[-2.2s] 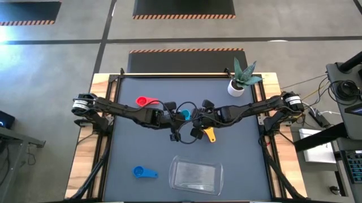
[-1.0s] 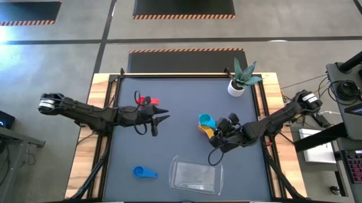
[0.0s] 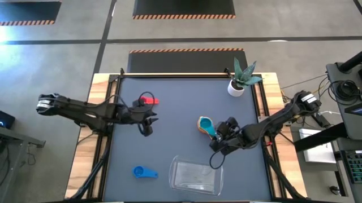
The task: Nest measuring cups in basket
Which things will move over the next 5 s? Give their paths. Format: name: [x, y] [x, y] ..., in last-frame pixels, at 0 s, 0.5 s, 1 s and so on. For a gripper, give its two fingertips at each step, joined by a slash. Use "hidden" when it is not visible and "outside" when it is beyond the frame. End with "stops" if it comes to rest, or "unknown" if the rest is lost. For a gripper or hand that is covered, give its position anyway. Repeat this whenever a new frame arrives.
red measuring cup: [146, 101] [146, 101] [146, 101] [147, 101] [149, 101] [171, 109] [181, 114] [186, 116] stops
robot's left gripper: [157, 115]/[158, 118] [151, 111]/[153, 114] [146, 103]/[147, 105] [142, 101]/[144, 103] [146, 105]/[146, 105] [167, 113]/[167, 113] [177, 118]/[177, 118] [182, 121]/[182, 121] [184, 121]/[184, 121] stops
robot's right gripper: [210, 135]/[216, 127] [212, 137]/[217, 128] [213, 139]/[217, 130] [213, 139]/[217, 130] [213, 138]/[217, 129] [211, 134]/[215, 124] [210, 129]/[215, 120] [197, 127]/[202, 117] stops

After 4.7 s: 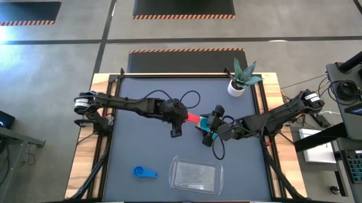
robot's right gripper: [196, 126]/[200, 116] [194, 130]/[197, 119] [193, 133]/[195, 122] [198, 126]/[202, 116] [191, 129]/[195, 119] [189, 123]/[193, 113] [191, 124]/[195, 116] [191, 128]/[195, 118] [192, 125]/[195, 119] [193, 124]/[195, 120] [199, 122]/[201, 118]

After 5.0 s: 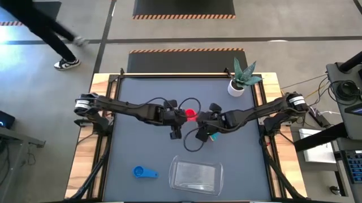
red measuring cup: [193, 116] [201, 120] [206, 124] stops
blue measuring cup: [144, 173] [144, 173] [144, 173] [144, 173] [144, 173] [144, 172] [145, 170] [149, 163] [172, 140] [184, 130] [188, 130]
robot's left gripper: [182, 118]/[183, 122] [178, 117]/[179, 122] [171, 118]/[171, 123] [171, 120]/[172, 124] [163, 131]/[163, 136] [143, 157]/[142, 162] [137, 165]/[135, 169] [144, 157]/[144, 157] [169, 128]/[169, 128] [183, 126]/[183, 127] [186, 125]/[186, 125]
robot's right gripper: [199, 122]/[201, 118] [212, 128]/[214, 125] [211, 132]/[214, 129] [211, 136]/[214, 131] [212, 137]/[217, 130] [213, 139]/[218, 131] [213, 138]/[218, 131] [213, 138]/[218, 131] [205, 134]/[209, 125] [200, 132]/[203, 122] [192, 136]/[195, 124]

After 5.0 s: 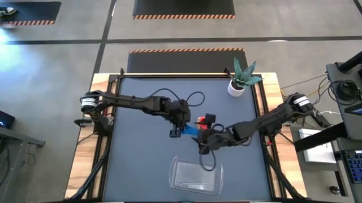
blue measuring cup: [188, 130] [188, 130] [188, 130] [189, 130] [189, 126] [188, 123] [188, 123] [187, 124] hidden hidden [182, 142]
robot's left gripper: [186, 125]/[186, 125] [186, 125]/[186, 125] [186, 125]/[186, 125] [185, 124]/[184, 126] [182, 122]/[182, 127] [181, 122]/[180, 127] [186, 126]/[185, 130] [187, 128]/[186, 132] [186, 128]/[186, 129] [184, 134]/[184, 134] [179, 146]/[179, 146]
robot's right gripper: [192, 136]/[195, 124] [191, 132]/[193, 121] [192, 131]/[193, 126] [194, 128]/[195, 126] [203, 125]/[203, 125] [213, 123]/[213, 123] [214, 123]/[215, 121] [214, 124]/[215, 121] [214, 124]/[215, 120] [212, 125]/[214, 122] [203, 137]/[204, 131]

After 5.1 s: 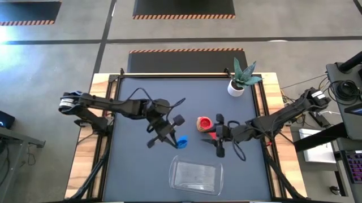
blue measuring cup: [182, 142] [181, 147] [181, 147] [184, 145] [186, 142] [193, 126] [203, 120] [209, 123] stops
robot's left gripper: [178, 148]/[178, 148] [174, 152]/[174, 152] [174, 152]/[174, 152] [176, 150]/[176, 150] [180, 148]/[180, 148] [181, 128]/[179, 133] [177, 111]/[177, 118] stops
robot's right gripper: [202, 139]/[202, 132] [194, 142]/[193, 133] [192, 143]/[190, 134] [191, 142]/[189, 134] [190, 137]/[190, 137] [198, 126]/[198, 126] [213, 121]/[213, 121] [219, 125]/[219, 125] [219, 126]/[219, 126] stops

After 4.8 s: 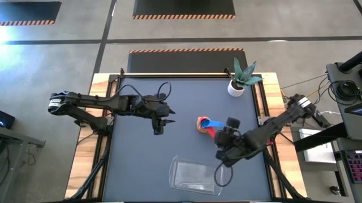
robot's left gripper: [175, 114]/[175, 121] [176, 113]/[176, 120] [176, 113]/[176, 120] [176, 113]/[176, 120] [186, 123]/[185, 130] [191, 124]/[190, 130] [187, 121]/[186, 126] stops
robot's right gripper: [216, 137]/[218, 132] [220, 127]/[220, 127] [221, 130]/[221, 130] [215, 133]/[215, 133] [214, 135]/[215, 132] [207, 129]/[213, 121] [208, 133]/[215, 126] [207, 132]/[213, 126] [209, 134]/[213, 130] [211, 130]/[213, 128] [212, 129]/[213, 128]

